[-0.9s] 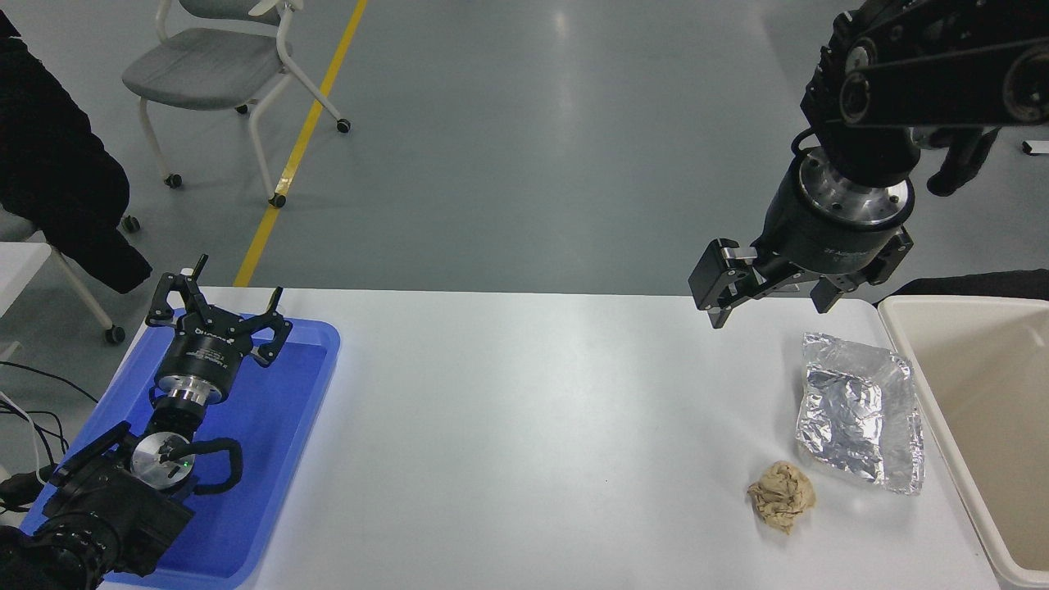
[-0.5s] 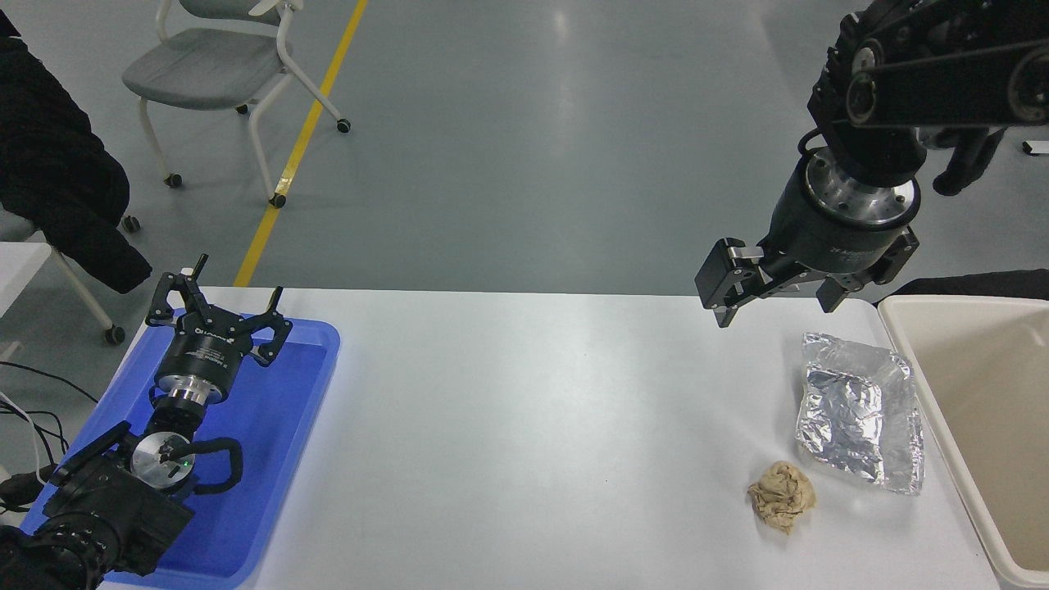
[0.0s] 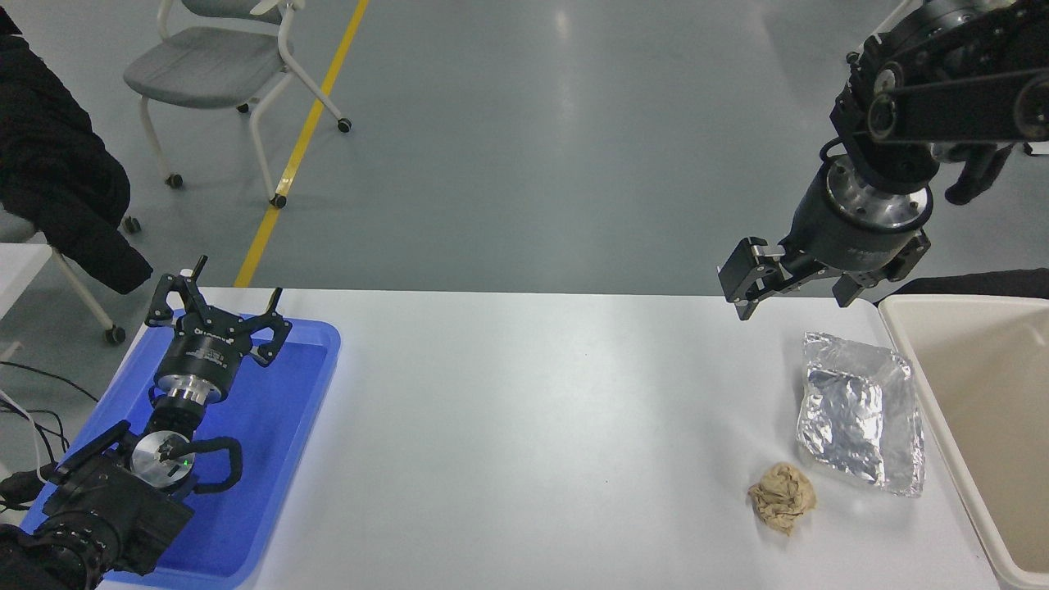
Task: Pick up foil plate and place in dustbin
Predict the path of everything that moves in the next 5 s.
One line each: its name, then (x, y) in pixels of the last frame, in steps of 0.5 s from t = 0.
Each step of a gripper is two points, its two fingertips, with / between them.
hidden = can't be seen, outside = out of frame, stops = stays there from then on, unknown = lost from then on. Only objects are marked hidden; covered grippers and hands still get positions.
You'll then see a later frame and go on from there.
foil plate: (859, 413) (859, 413) (859, 413) (859, 413) (862, 413) (859, 402) (896, 337) (918, 271) (953, 244) hidden (1047, 380)
robot's right gripper: (763, 310)/(853, 300) (892, 355)/(977, 355) (904, 411)/(983, 418) (894, 424)/(958, 435) (916, 431)/(916, 431) (910, 416)/(910, 416) (960, 342)/(960, 342) (990, 257)/(990, 257) (1007, 218)/(1007, 218) outside outside

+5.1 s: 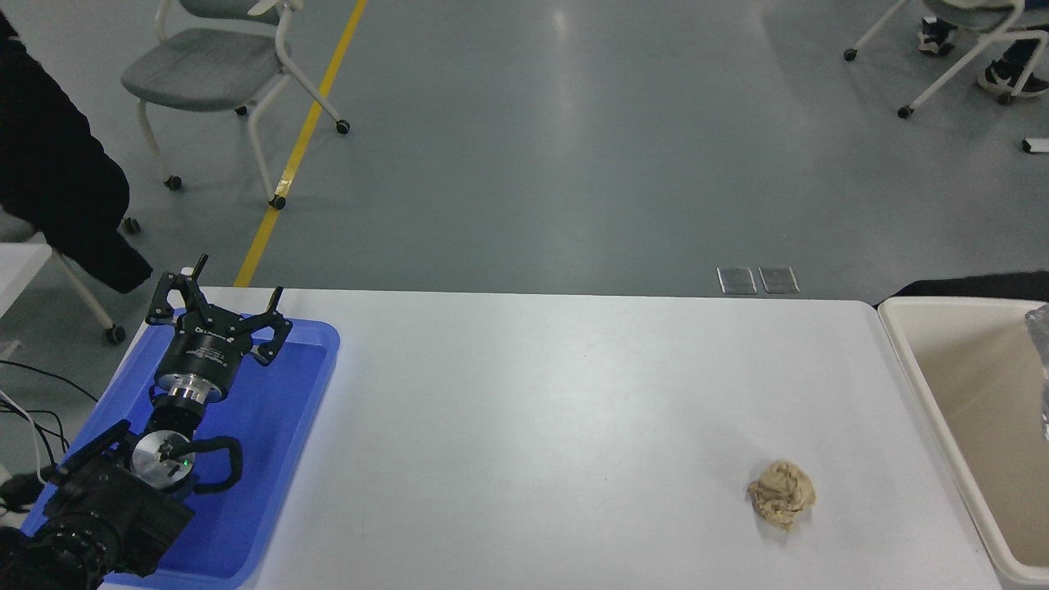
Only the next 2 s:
foil plate: (1047, 380) (1033, 398) (996, 408) hidden hidden
robot's right gripper: outside outside (1035, 406)/outside (1018, 361)/outside (915, 327)/(996, 320)

